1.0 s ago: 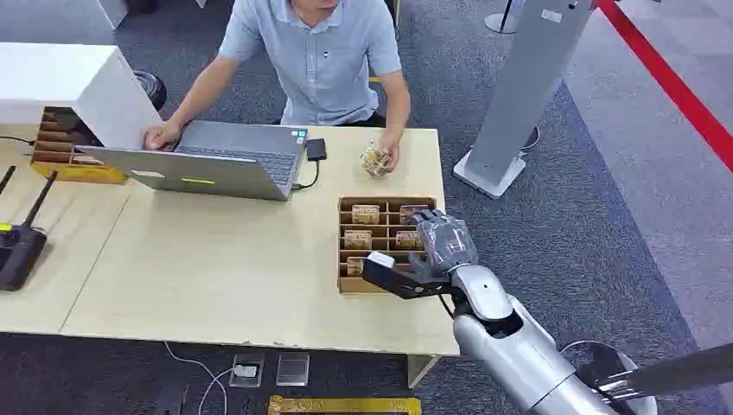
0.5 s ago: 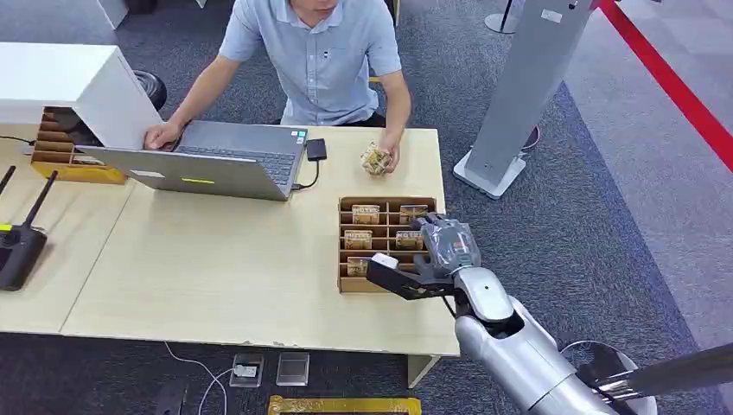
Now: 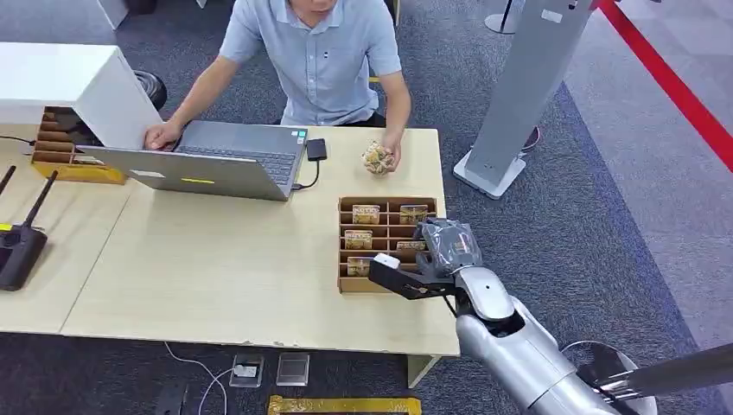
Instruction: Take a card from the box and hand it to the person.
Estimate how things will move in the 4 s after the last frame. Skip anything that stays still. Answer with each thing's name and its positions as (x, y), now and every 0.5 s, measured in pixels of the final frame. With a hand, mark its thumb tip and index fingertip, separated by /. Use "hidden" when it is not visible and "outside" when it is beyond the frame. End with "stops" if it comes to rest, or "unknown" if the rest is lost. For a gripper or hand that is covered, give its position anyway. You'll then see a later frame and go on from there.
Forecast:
yellow printed card: (411, 245) (412, 249) (412, 248) (417, 243) (440, 194) (464, 146) (471, 126) (465, 135) (408, 160)
small stack of printed cards: (377, 158) (377, 158) (377, 159) (373, 173) (374, 175) stops
five-fingered robot hand: (419, 255)/(417, 232) (420, 253)/(419, 242) (420, 252)/(419, 242) (425, 248)/(423, 237) (448, 200)/(445, 187) (472, 153)/(467, 136) (478, 134)/(474, 116) (474, 142)/(470, 125) (466, 154)/(476, 111)
human hand on the right: (384, 154)/(377, 169) (381, 151)/(377, 167) (383, 152)/(377, 169) (364, 170)/(377, 178) (366, 171)/(379, 179) (367, 172)/(381, 181) (410, 140)/(408, 161) (439, 121)/(441, 142) (400, 146)/(407, 158)

